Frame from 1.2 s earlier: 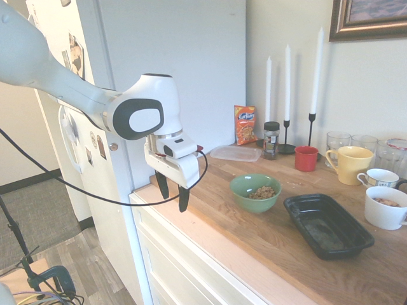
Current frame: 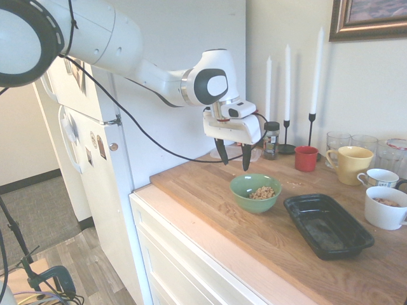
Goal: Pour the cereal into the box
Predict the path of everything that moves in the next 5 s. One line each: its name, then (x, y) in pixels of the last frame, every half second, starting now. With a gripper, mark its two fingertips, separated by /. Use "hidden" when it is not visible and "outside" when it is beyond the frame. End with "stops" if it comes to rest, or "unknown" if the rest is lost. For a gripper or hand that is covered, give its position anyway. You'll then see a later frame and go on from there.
green bowl: (256, 193) (256, 193) (256, 193) (256, 193) (258, 194) (265, 195) (272, 188) (284, 169) (299, 169) (307, 175) (312, 181)
ring-shaped cereal: (262, 194) (262, 194) (262, 194) (262, 194) (263, 195) (268, 197) (272, 191) (283, 173) (298, 174) (307, 180) (314, 187)
black plastic box: (328, 226) (328, 226) (328, 226) (328, 226) (328, 226) (331, 227) (336, 228) stops
gripper: (246, 168)/(227, 163) (252, 185)/(234, 178) (252, 197)/(234, 191) (261, 195)/(242, 193) (257, 197)/(246, 195) (256, 196)/(252, 195) (259, 190)/(257, 190) (268, 164)/(265, 164) (282, 160)/(280, 159) (295, 170)/(292, 168) (299, 165)/(296, 163)

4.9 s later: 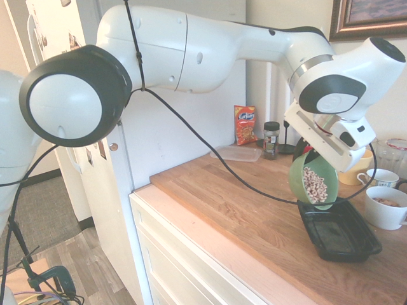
green bowl: (313, 180) (308, 186) (306, 184) (303, 179) (298, 170) (293, 161) (287, 152) (268, 158) (249, 175) (241, 178) (234, 179)
ring-shaped cereal: (314, 186) (312, 193) (316, 207) (322, 223) (323, 226) (325, 229) stops
gripper: (299, 165)/(297, 162) (296, 167)/(294, 164) (295, 163)/(293, 160) (294, 157)/(292, 154) (296, 152)/(294, 149) (300, 153)/(298, 150) (274, 147)/(271, 146) (255, 156)/(253, 156) (238, 175)/(236, 175) (232, 180)/(231, 180) (221, 180)/(215, 179)

